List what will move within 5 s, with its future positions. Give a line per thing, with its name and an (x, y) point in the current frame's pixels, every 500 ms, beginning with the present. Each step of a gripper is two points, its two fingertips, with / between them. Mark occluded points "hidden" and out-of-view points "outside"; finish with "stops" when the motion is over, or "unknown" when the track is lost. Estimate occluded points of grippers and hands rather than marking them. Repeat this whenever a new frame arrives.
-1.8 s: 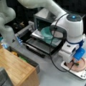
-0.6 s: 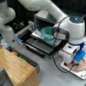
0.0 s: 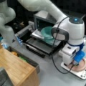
orange toy carrot: (78, 62) (78, 62) (78, 62) (78, 62) (78, 63) (77, 62) (76, 61) (75, 58) (73, 56) (72, 54) (71, 53)
gripper: (71, 64)/(79, 57) (71, 64)/(78, 57) (71, 65)/(78, 58) (72, 64)/(77, 59) (73, 62)/(76, 59) (73, 62)/(76, 59) (72, 60)/(75, 57) (71, 58)/(75, 56) (69, 55)/(74, 53) (69, 52)/(74, 52) (70, 52)/(75, 52)

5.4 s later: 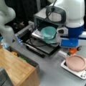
orange toy carrot: (72, 51) (69, 50) (66, 48) (60, 45) (55, 41) (50, 38) (45, 37) (41, 35) (38, 33) (39, 33) (41, 33)
gripper: (71, 50)/(77, 51) (70, 49)/(76, 50) (65, 47)/(70, 48) (60, 44)/(64, 46) (55, 37)/(60, 38) (50, 37)/(54, 38) (45, 36)/(49, 37) (40, 34)/(43, 35) (38, 33)/(41, 34) (39, 32)/(42, 33) (41, 33)/(44, 33)

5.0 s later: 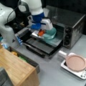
orange toy carrot: (41, 33) (45, 33) (47, 33) (46, 33) (46, 33) (45, 33) (44, 33) (44, 32) (43, 32) (45, 30) (47, 28)
teal bowl: (49, 33) (50, 31) (52, 30) (52, 30) (52, 31) (52, 31) stops
gripper: (41, 33)/(44, 33) (46, 33)/(49, 34) (47, 33)/(50, 33) (47, 33)/(50, 33) (46, 33)/(49, 33) (45, 32)/(48, 33) (45, 33)/(48, 33) (43, 32)/(46, 32) (44, 31)/(47, 32) (45, 30)/(48, 30) (48, 28)/(51, 28)

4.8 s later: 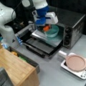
orange toy carrot: (46, 28) (48, 28) (48, 28) (49, 29) (50, 30) (51, 32) (52, 33) stops
gripper: (47, 28)/(50, 29) (48, 27)/(51, 28) (48, 28)/(52, 28) (49, 28)/(52, 29) (49, 28)/(52, 28) (48, 28)/(53, 28) (47, 27)/(54, 28) (47, 27)/(54, 29) (46, 27)/(54, 28) (44, 28)/(53, 28) (42, 31)/(53, 29)

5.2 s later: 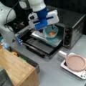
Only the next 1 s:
gripper: (42, 32)/(52, 29) (42, 37)/(52, 32) (43, 40)/(52, 33)

